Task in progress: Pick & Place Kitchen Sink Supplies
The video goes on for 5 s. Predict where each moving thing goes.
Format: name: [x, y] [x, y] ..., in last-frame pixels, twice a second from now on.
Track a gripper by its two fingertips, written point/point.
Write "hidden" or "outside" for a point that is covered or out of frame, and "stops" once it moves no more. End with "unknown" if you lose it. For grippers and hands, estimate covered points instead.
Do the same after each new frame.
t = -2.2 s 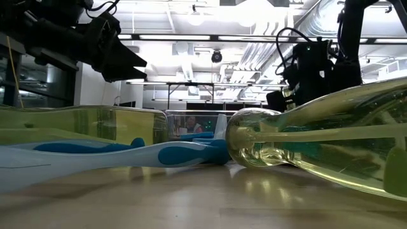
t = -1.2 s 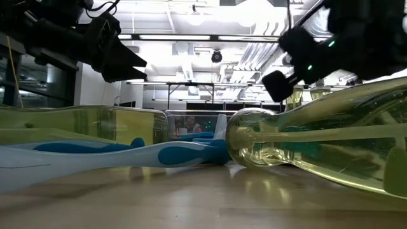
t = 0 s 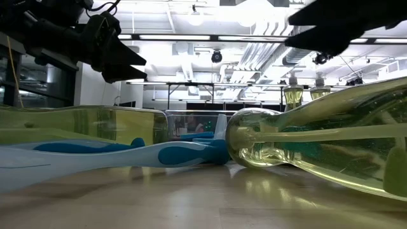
green and white bottle brush: [397, 170] [397, 170] [397, 170] [397, 170] [397, 170] hidden hidden hidden hidden hidden [373, 69]
robot's right gripper: [289, 21]/[285, 42] [372, 39]/[351, 68] outside outside outside outside outside outside outside outside outside

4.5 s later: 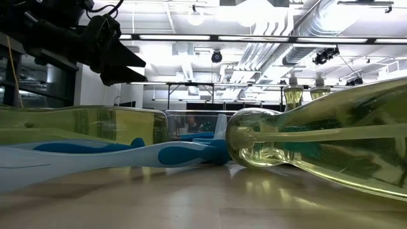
green and white bottle brush: hidden [373, 69] [327, 51] [279, 46] [253, 45] [222, 37] [204, 38] [202, 42] stops
robot's left gripper: [145, 77]/[146, 64] [145, 77]/[146, 63] [146, 76]/[146, 61] [148, 70]/[148, 55] [148, 70]/[148, 55] [158, 47]/[155, 31] [176, 38]/[174, 20] [195, 22]/[194, 3] [196, 5]/outside outside [195, 0]/outside
robot's right gripper: outside outside [345, 81]/[342, 80] [284, 69]/[283, 68] [253, 59]/[254, 59] [218, 47]/[219, 49] [201, 52]/[202, 54] [199, 58]/[201, 60] [200, 61]/[202, 62] stops

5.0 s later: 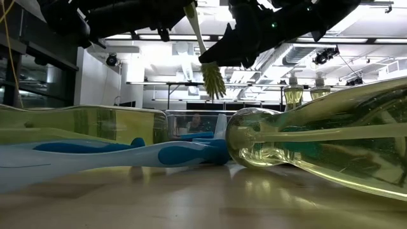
green and white bottle brush: [202, 43] [197, 52] [174, 59] [145, 66] [121, 74] [116, 88] [113, 92] [116, 99] [120, 108] hidden hidden
robot's left gripper: [195, 0]/outside [196, 13]/[197, 9] [174, 28]/[176, 27] [155, 41]/[158, 41] [134, 58]/[137, 59] [127, 80]/[129, 82] [128, 85]/[130, 86] [129, 102]/[130, 104] [123, 108]/[125, 109] [123, 116]/[124, 117] [126, 119]/[127, 120]
robot's right gripper: [199, 61]/[202, 64] [208, 42]/[212, 49] [229, 57]/[231, 65] [230, 60]/[232, 67] [231, 63]/[233, 70] [236, 78]/[239, 84] [244, 92]/[247, 97] [251, 101]/[254, 106] stops

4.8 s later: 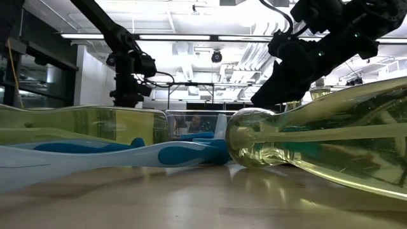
robot's left gripper: [125, 119]/[126, 120] [127, 119]/[128, 120] [127, 120]/[128, 121] [125, 114]/[127, 115] [127, 99]/[130, 99] [125, 92]/[126, 91] [91, 98]/[88, 96] [52, 112]/[44, 110] [31, 128]/[18, 127] [19, 142]/[4, 144] [17, 150]/[5, 152]
robot's right gripper: [251, 102]/[254, 106] [251, 102]/[254, 106] [251, 102]/[254, 106] [251, 102]/[254, 106] [251, 102]/[254, 106] [257, 111]/[260, 114] stops

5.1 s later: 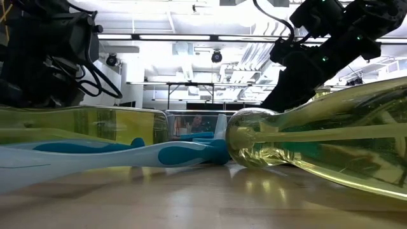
green and white bottle brush: hidden hidden hidden [99, 79] [114, 74] [139, 66] [135, 74] [123, 86] [111, 97] hidden hidden
robot's left gripper: [15, 151]/[7, 152] [30, 146]/[25, 147] [52, 123]/[48, 124] [73, 95]/[71, 96] [104, 80]/[103, 81] [124, 77]/[124, 78] [122, 84]/[123, 85] [110, 93]/[112, 94] [98, 102]/[100, 103] [93, 117]/[94, 119] [85, 118]/[85, 119]

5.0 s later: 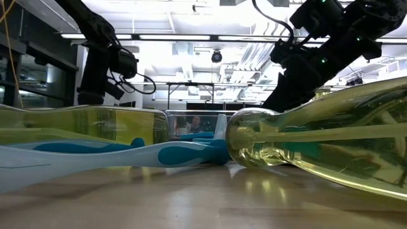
robot's left gripper: [85, 118]/[85, 119] [89, 118]/[89, 120] [89, 119]/[89, 121] [88, 119]/[88, 121] [88, 119]/[88, 121] [88, 119]/[89, 121] [89, 116]/[91, 120] [98, 109]/[102, 111] [120, 87]/[125, 86] [147, 60]/[147, 56] [124, 53]/[121, 44]
robot's right gripper: [259, 113]/[261, 115] [258, 113]/[262, 115] [259, 113]/[261, 115] [259, 113]/[261, 115] [259, 113]/[262, 115] [259, 113]/[262, 115] [259, 113]/[262, 115] [267, 120]/[267, 123] [290, 127]/[280, 131] [294, 126]/[280, 126] [288, 114]/[273, 114]

